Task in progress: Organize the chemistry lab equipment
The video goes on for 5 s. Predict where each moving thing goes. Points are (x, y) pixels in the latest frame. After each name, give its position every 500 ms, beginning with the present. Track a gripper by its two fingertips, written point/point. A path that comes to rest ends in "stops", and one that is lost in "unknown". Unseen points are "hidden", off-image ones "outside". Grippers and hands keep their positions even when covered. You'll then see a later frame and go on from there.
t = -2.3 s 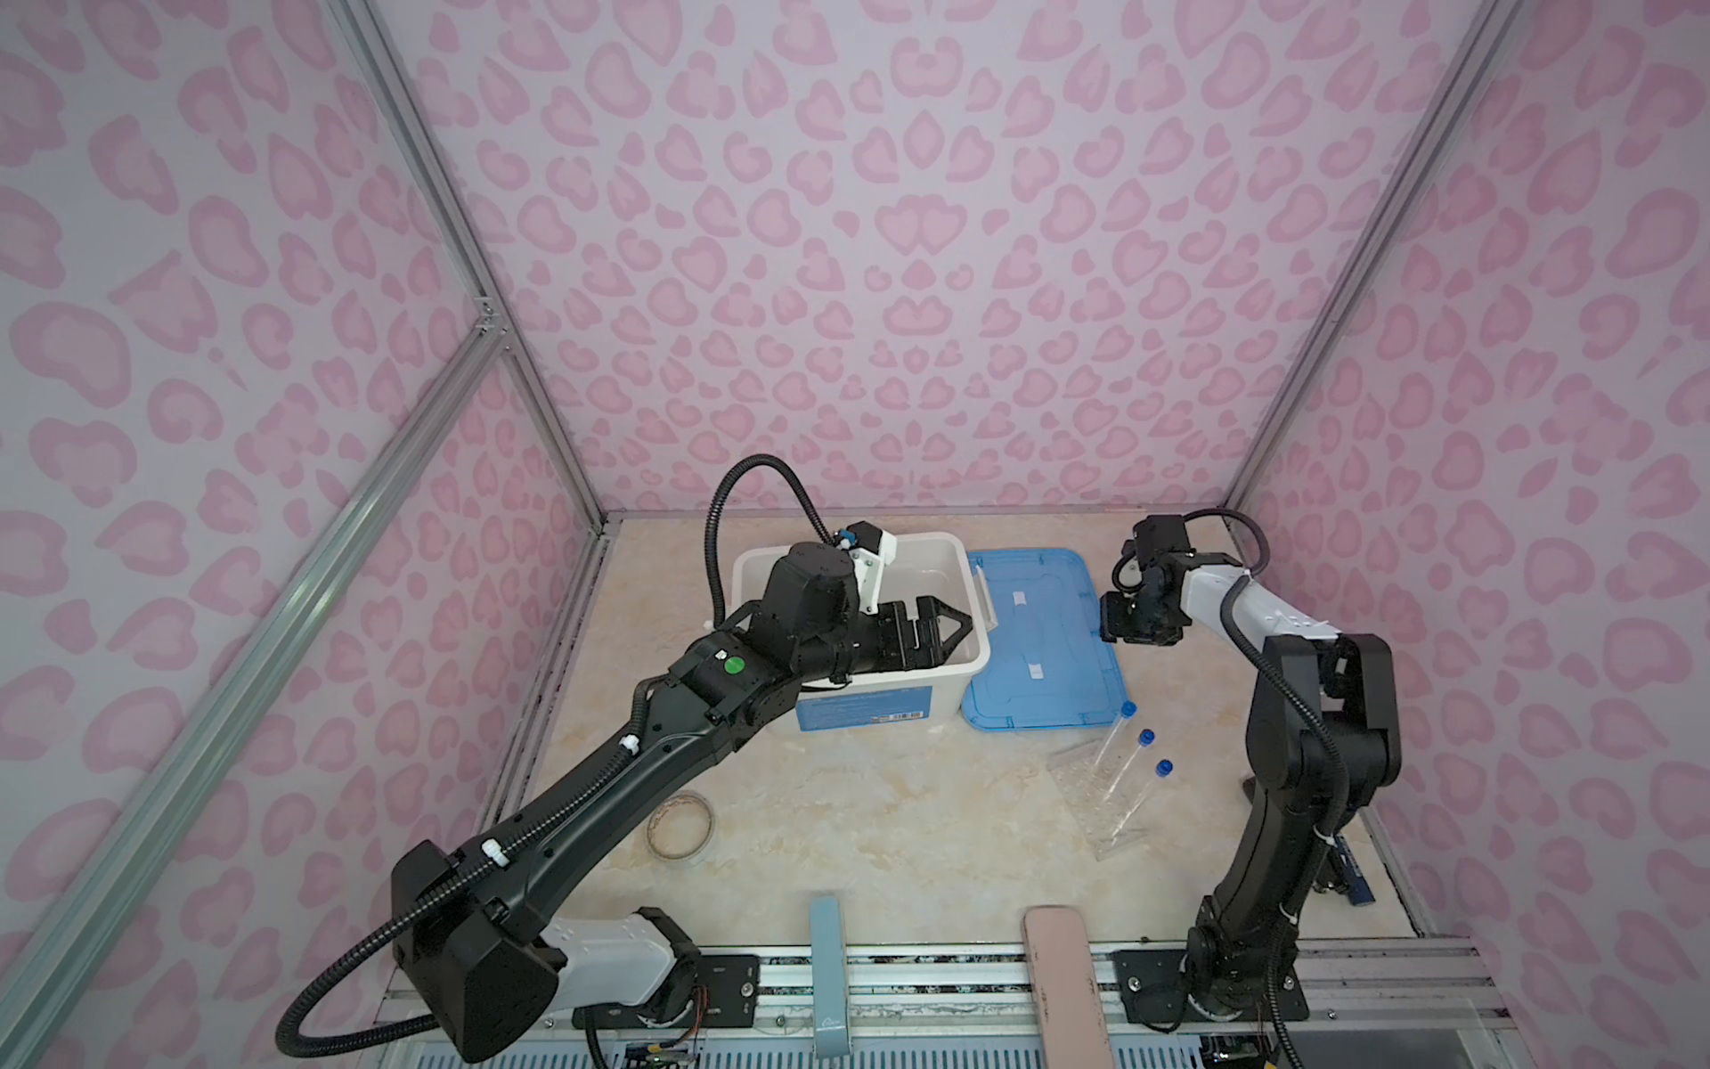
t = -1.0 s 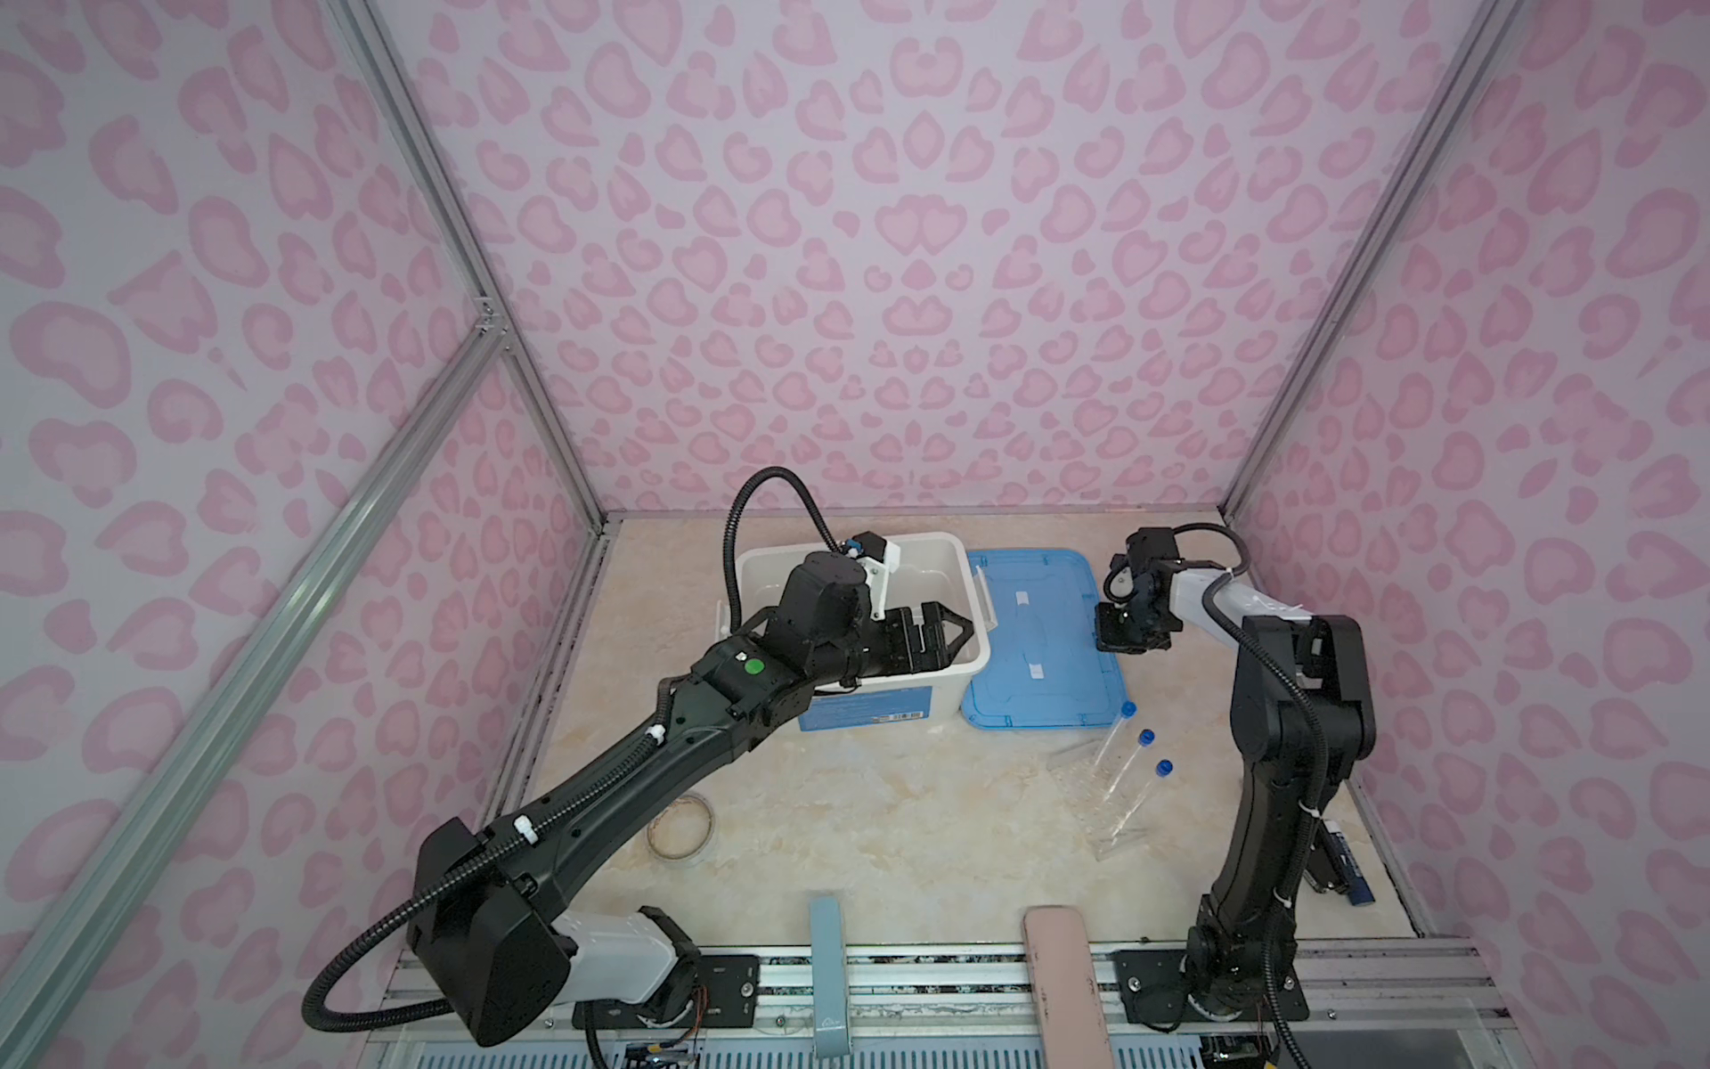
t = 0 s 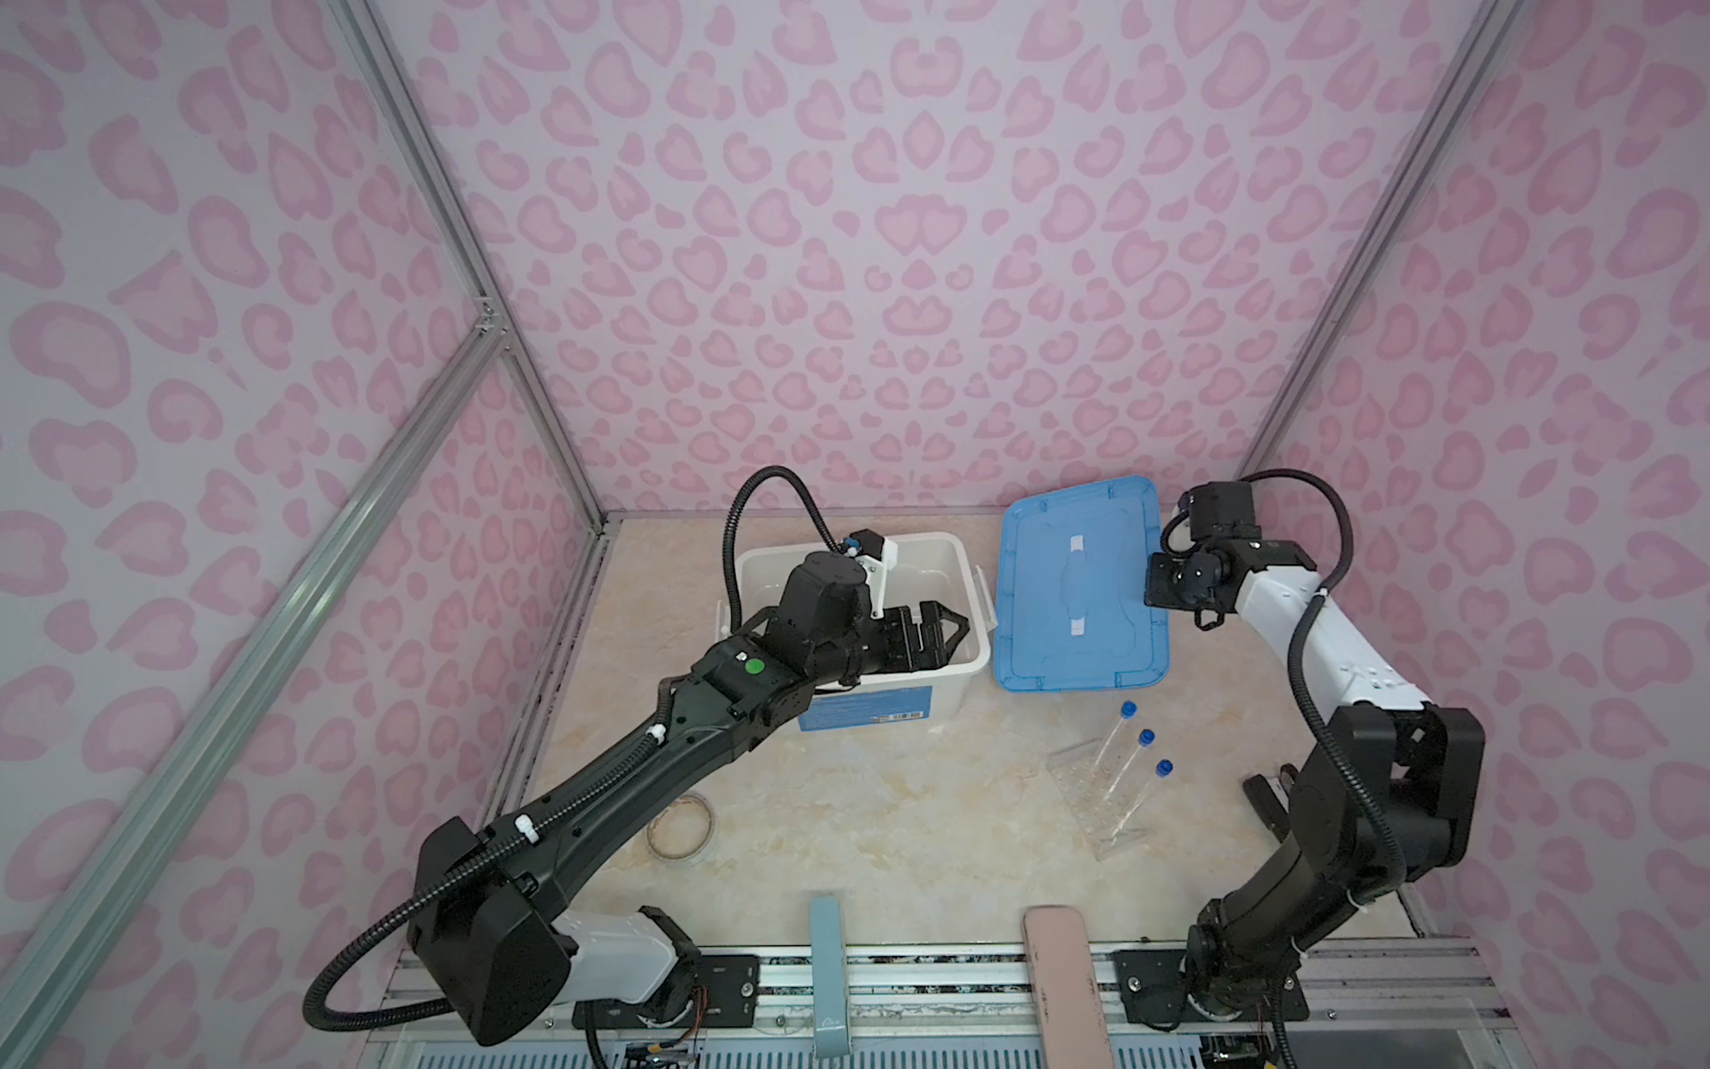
blue plastic lid: (1082, 585) (1099, 561) (1101, 526) (1048, 528) (1008, 541) (965, 535) (884, 529) (818, 539) (842, 556) (867, 592) (874, 612)
robot's left gripper: (908, 632)/(968, 626) (896, 617)/(955, 615) (920, 594)/(972, 604) (943, 574)/(986, 591) (934, 583)/(959, 590) (925, 590)/(932, 592) (829, 558)/(840, 561) (760, 585)/(772, 590) (812, 595)/(821, 603) (828, 609)/(836, 618) (833, 625)/(859, 653)
robot's right gripper: (1163, 588)/(1166, 588) (1195, 567)/(1198, 567) (1214, 534)/(1217, 534) (1155, 546)/(1157, 546) (1105, 555)/(1107, 556) (1079, 561)/(1087, 561) (1023, 499)/(1071, 501) (961, 471)/(1005, 487) (943, 475)/(983, 494) (948, 511)/(980, 531) (955, 557)/(981, 574)

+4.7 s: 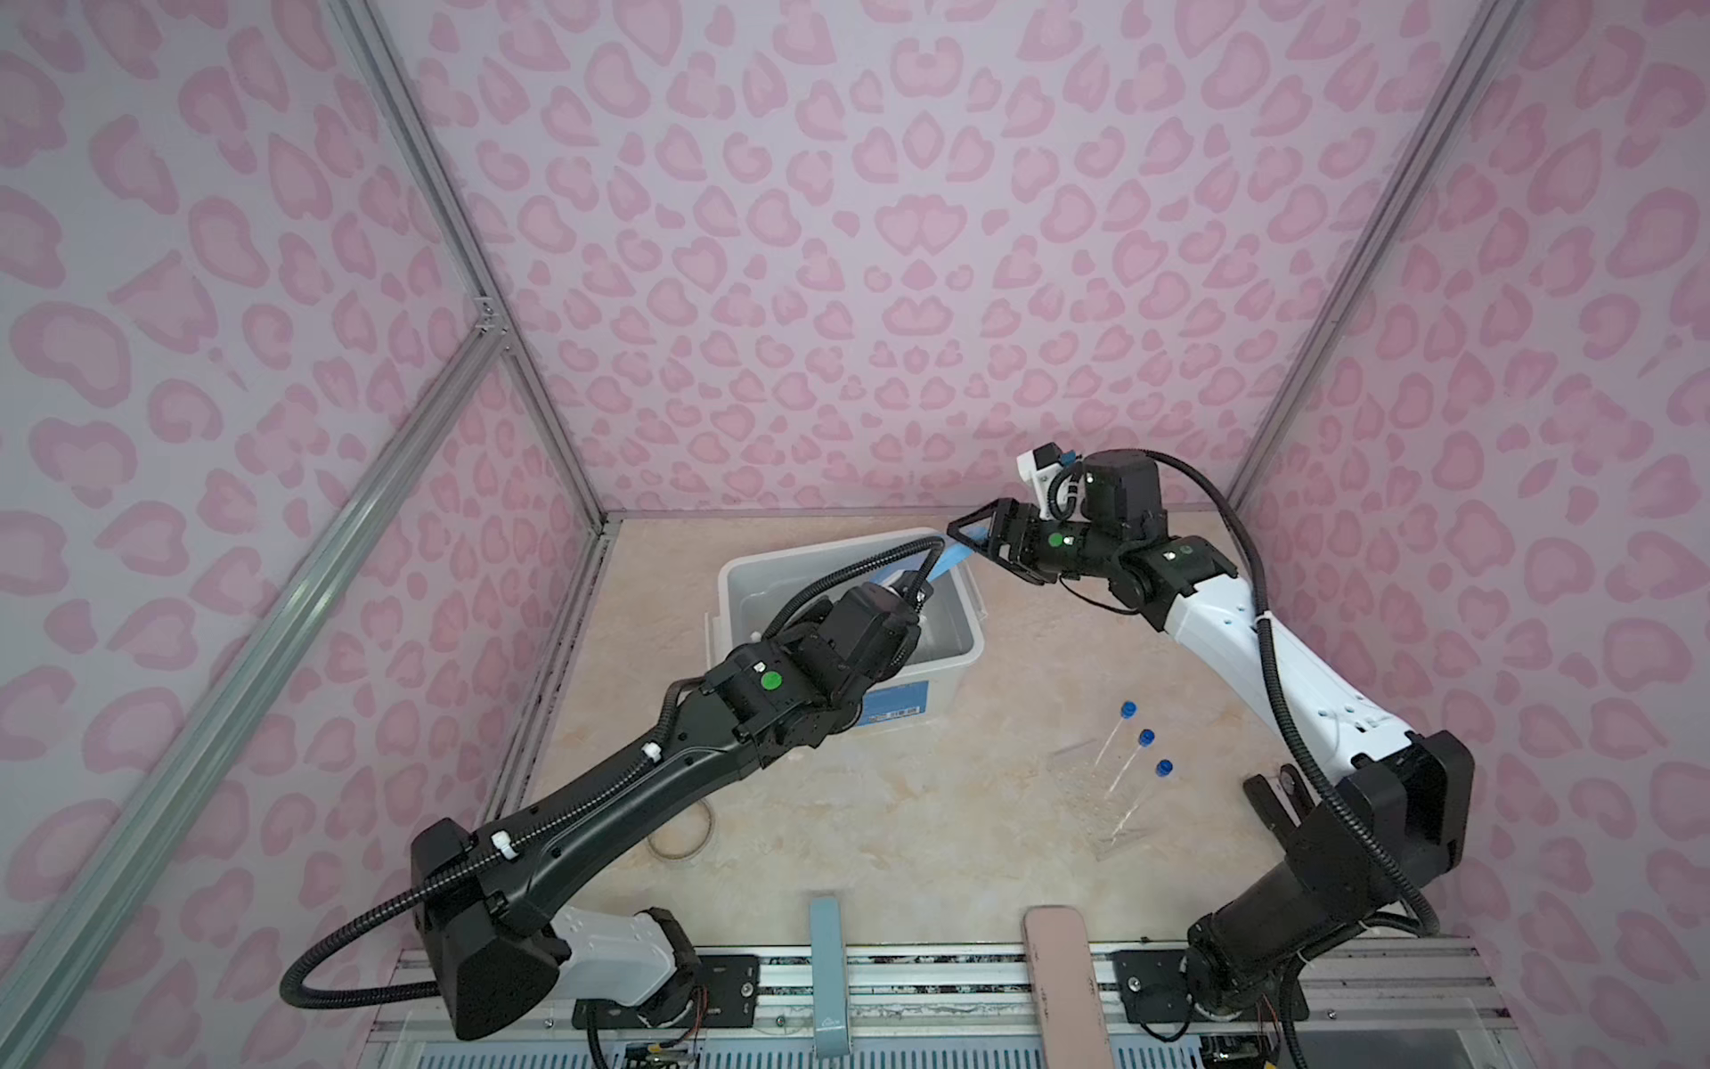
blue plastic lid: (874, 607) (874, 615) (874, 623) (871, 629) (869, 635) (868, 636) (864, 636) (854, 632) stops
robot's left gripper: (833, 612)/(846, 626) (829, 635)/(869, 673) (825, 675)/(871, 711) (805, 686)/(873, 723) (771, 700)/(843, 703) (712, 683)/(779, 662) (717, 684)/(774, 663) (717, 676)/(768, 656) (713, 673)/(762, 655) (711, 656)/(754, 641) (705, 624)/(748, 610)
robot's right gripper: (950, 529)/(979, 548) (957, 572)/(984, 588) (962, 604)/(990, 620) (976, 617)/(999, 628) (982, 617)/(999, 626) (978, 617)/(996, 627) (977, 613)/(991, 621) (964, 602)/(979, 609) (954, 602)/(972, 609) (949, 597)/(969, 602) (941, 579)/(965, 582)

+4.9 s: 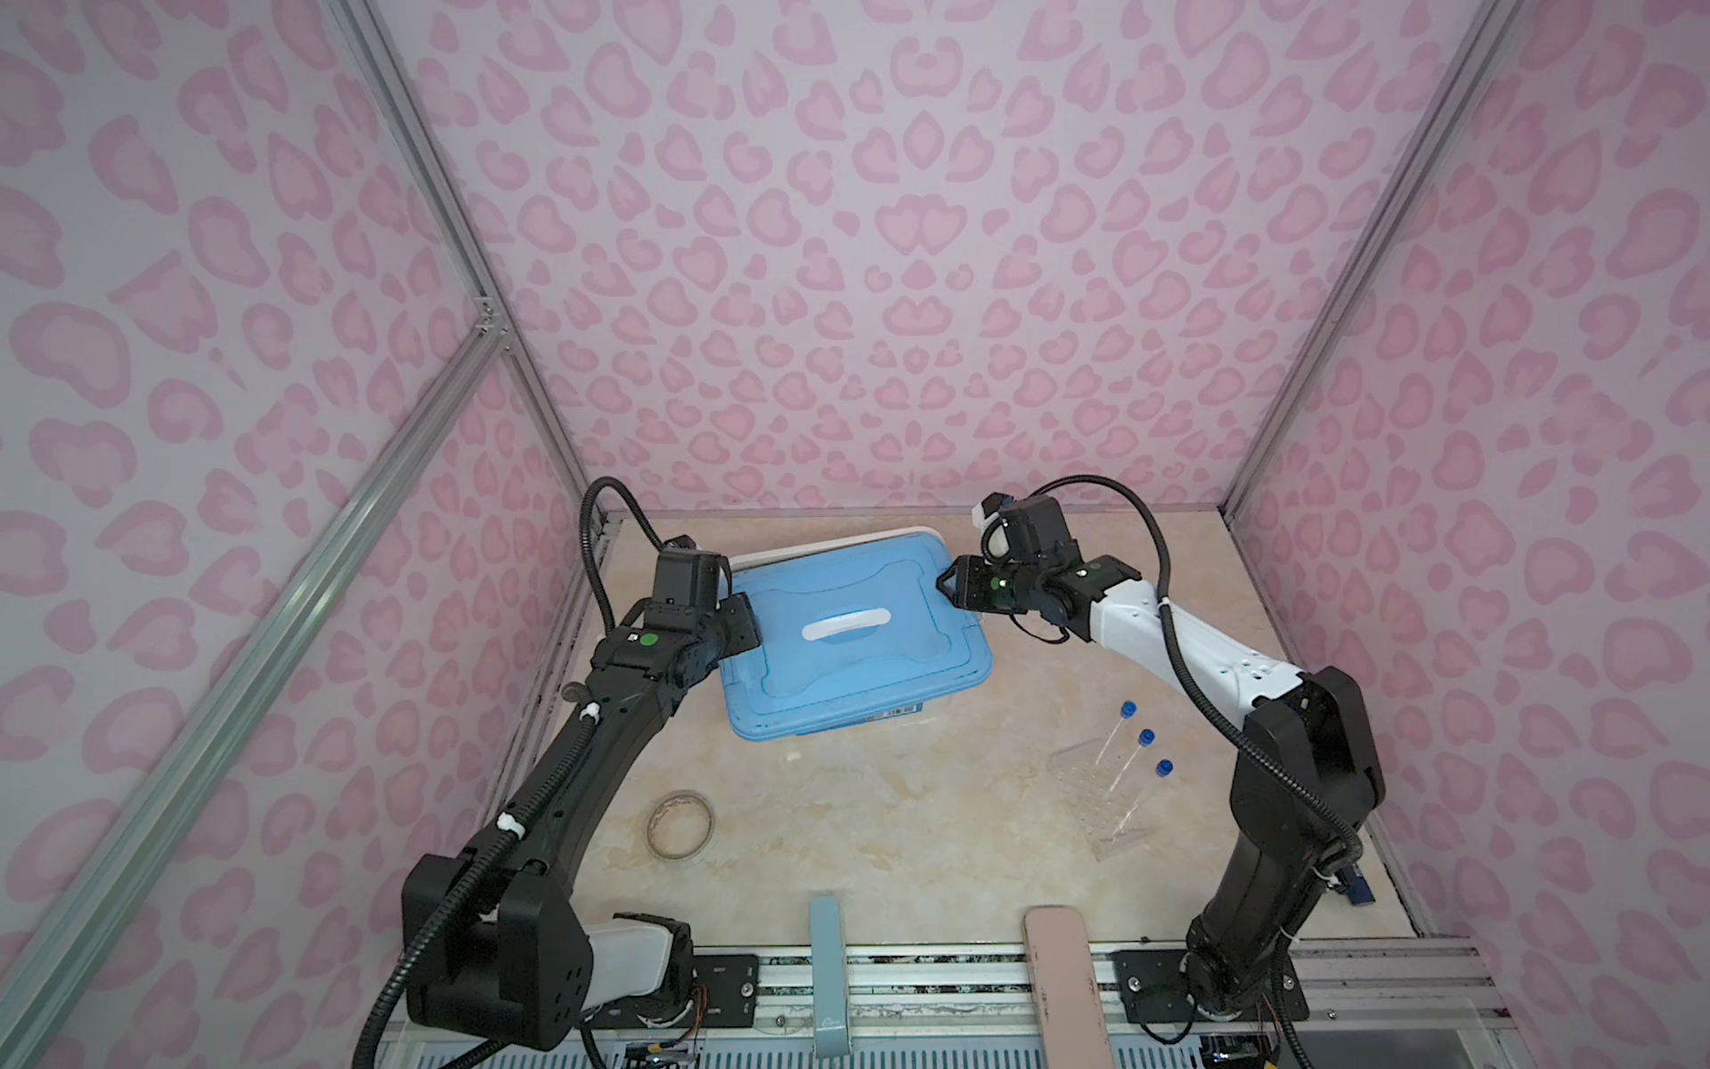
robot's left gripper: (706, 629)/(748, 615) (701, 606)/(740, 592) (710, 583)/(744, 571) (717, 576)/(749, 564) (733, 583)/(764, 570) (716, 556)/(769, 533) (730, 638)/(776, 609) (741, 644)/(773, 624) (741, 631)/(769, 622) stops
robot's right gripper: (940, 584)/(964, 587) (937, 564)/(963, 566) (923, 544)/(949, 546) (927, 543)/(953, 544) (947, 575)/(974, 575) (964, 593)/(991, 592) (961, 593)/(989, 593) (959, 595)/(986, 594) (962, 598)/(989, 598) (976, 581)/(1021, 581) (975, 598)/(1018, 605)

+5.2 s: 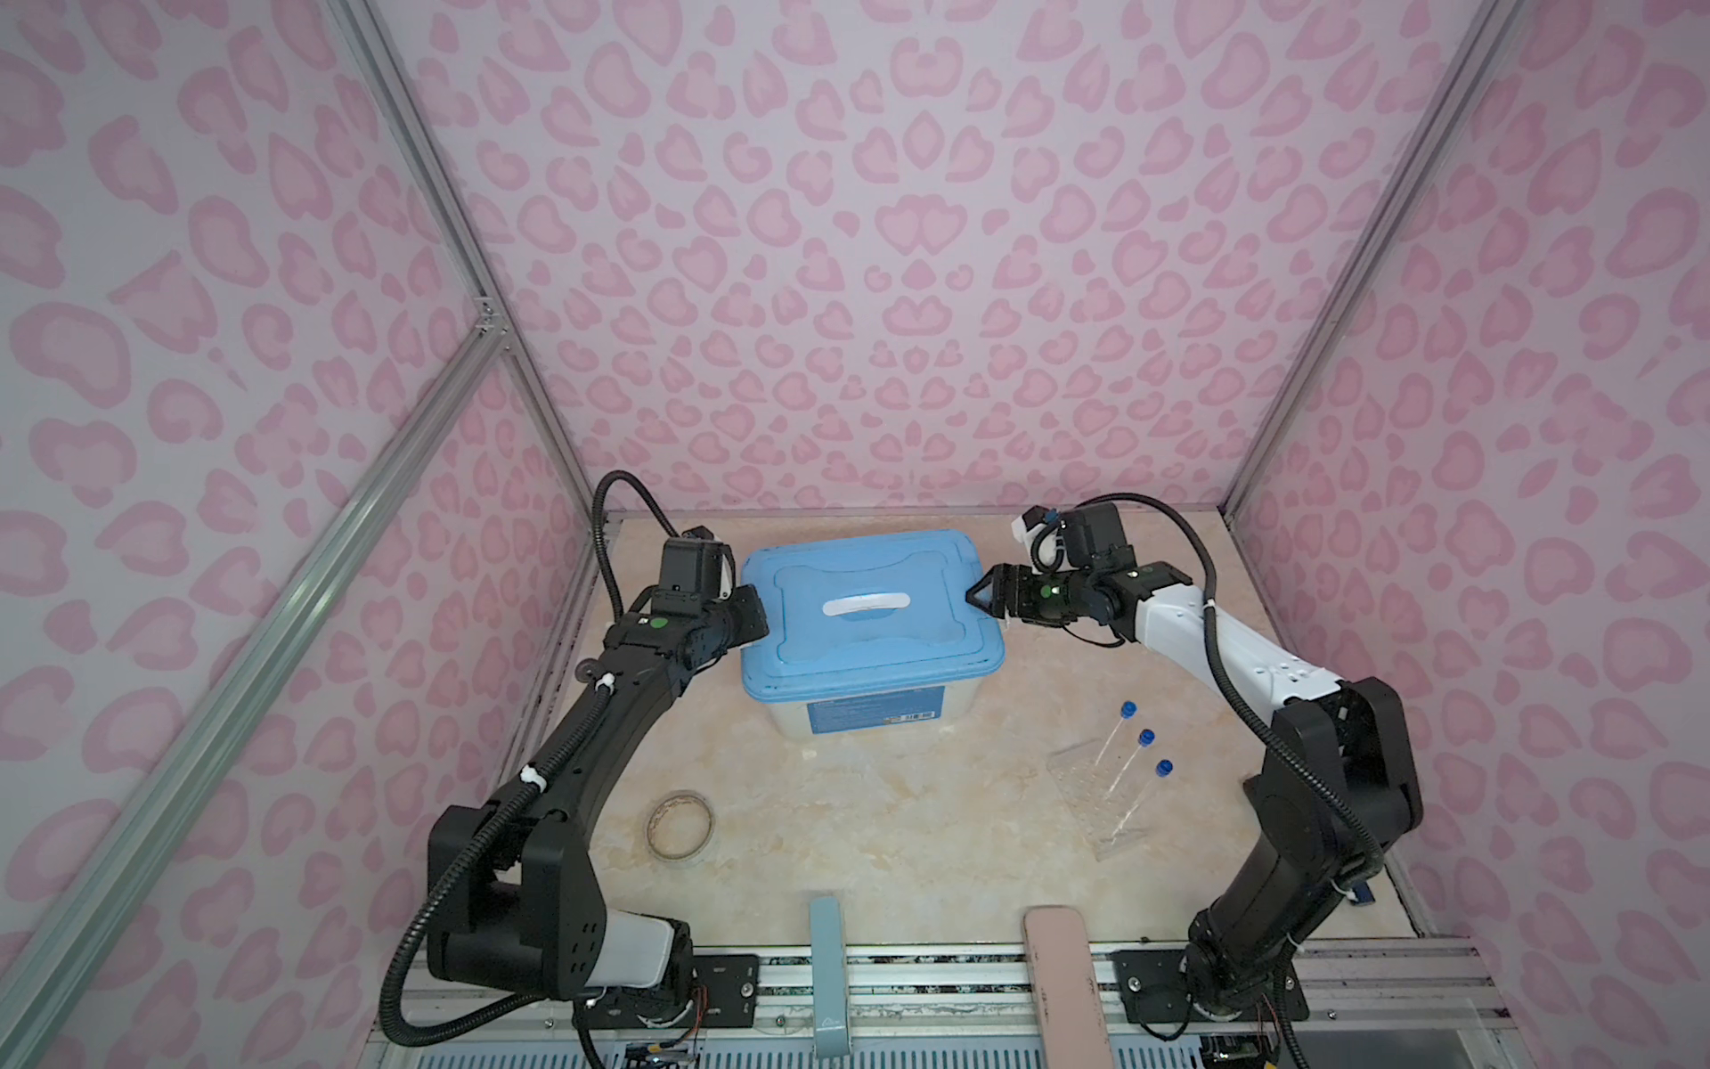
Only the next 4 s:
robot's left gripper: (741, 621)/(764, 614) (741, 620)/(764, 613) (745, 618)/(765, 611) (741, 618)/(781, 604) (674, 606)/(741, 586) (636, 638)/(710, 620) (623, 679)/(692, 657) (647, 670)/(712, 656) (664, 663)/(727, 658)
robot's right gripper: (968, 596)/(1005, 604) (963, 597)/(989, 601) (960, 603)/(987, 602) (979, 593)/(1012, 594) (1021, 556)/(1085, 554) (1167, 588)/(1243, 607) (1186, 646)/(1254, 670) (1143, 653)/(1210, 666) (1129, 647)/(1195, 655)

